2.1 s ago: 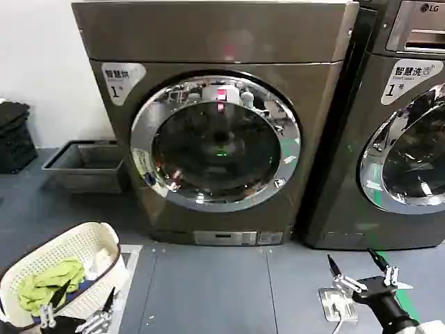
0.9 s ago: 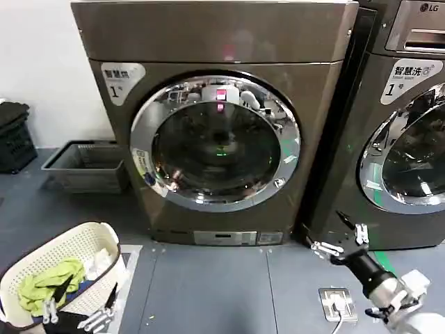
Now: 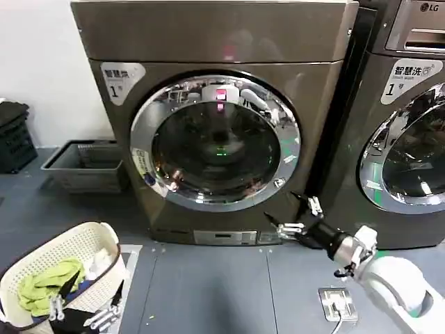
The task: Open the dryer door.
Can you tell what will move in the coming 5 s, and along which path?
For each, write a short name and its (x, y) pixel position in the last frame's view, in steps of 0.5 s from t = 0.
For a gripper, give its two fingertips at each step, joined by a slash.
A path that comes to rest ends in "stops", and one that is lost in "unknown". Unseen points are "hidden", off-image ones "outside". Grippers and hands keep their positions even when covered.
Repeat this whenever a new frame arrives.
left gripper: (80, 270)/(123, 280) (79, 271)/(123, 280) (78, 271)/(122, 280) (78, 270)/(123, 279) (80, 268)/(125, 277) (80, 267)/(125, 276) (81, 266)/(126, 275) stops
right gripper: (264, 212)/(291, 192) (237, 201)/(260, 177) (214, 192)/(236, 166) (194, 187)/(217, 163) (179, 184)/(202, 161) (165, 180)/(188, 156) (153, 178)/(177, 156) (145, 179)/(169, 157) (139, 181)/(163, 160) (136, 181)/(158, 161) (129, 184)/(152, 164)

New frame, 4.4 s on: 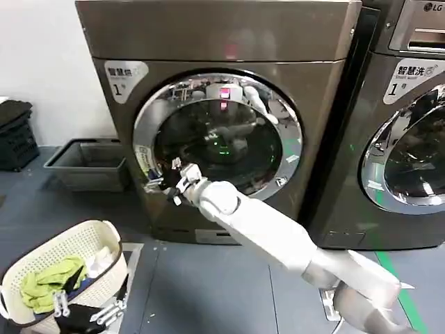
round chrome and glass dryer door: (216, 143) (214, 143) (213, 144) (208, 148) (202, 155) (197, 162) (200, 171) (204, 182) (213, 191) (225, 199) (233, 203)
left gripper: (83, 266)/(128, 273) (82, 265)/(128, 273) (82, 264)/(127, 272) (76, 264)/(122, 270) (61, 262)/(108, 265) (39, 255)/(86, 256) (37, 236)/(81, 238) (42, 208)/(83, 210) (82, 192)/(121, 195) (128, 185)/(156, 214) (165, 191)/(193, 230)
right gripper: (137, 181)/(159, 161) (130, 184)/(153, 163) (124, 186)/(147, 166) (117, 199)/(142, 173) (112, 221)/(137, 186) (111, 241)/(135, 198) (119, 265)/(142, 214) (134, 292)/(152, 227) (159, 315)/(164, 244) (184, 332)/(184, 253) (224, 301)/(221, 246)

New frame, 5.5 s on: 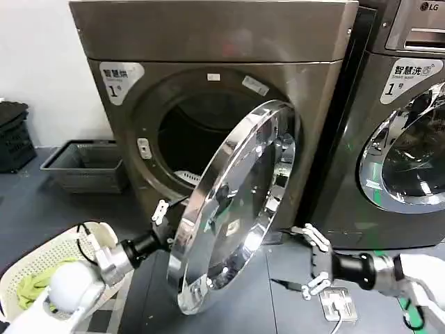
round chrome and glass dryer door: (234, 205) (252, 211) (271, 217) (316, 222) (360, 222) (384, 217) (389, 203) (389, 188) (388, 184) stops
left gripper: (191, 196)/(213, 235) (214, 196)/(238, 238) (238, 196)/(264, 241) (263, 192)/(285, 228) (280, 186)/(301, 219) (292, 180)/(313, 211) (301, 176)/(321, 206) (309, 173)/(329, 202) (273, 180)/(297, 205) (226, 189)/(255, 210) (180, 201)/(208, 219)
right gripper: (270, 280)/(277, 230) (340, 306)/(345, 256) (410, 333)/(412, 282) outside outside outside outside outside outside outside outside

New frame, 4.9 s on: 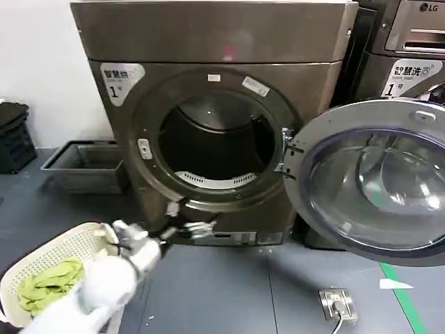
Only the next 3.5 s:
left gripper: (188, 196)/(221, 214) (145, 222)/(157, 240) (101, 249)/(94, 266) (68, 267)/(48, 286) (51, 274)/(27, 298) (43, 277)/(17, 303) (48, 280)/(21, 307) (47, 282)/(21, 308)

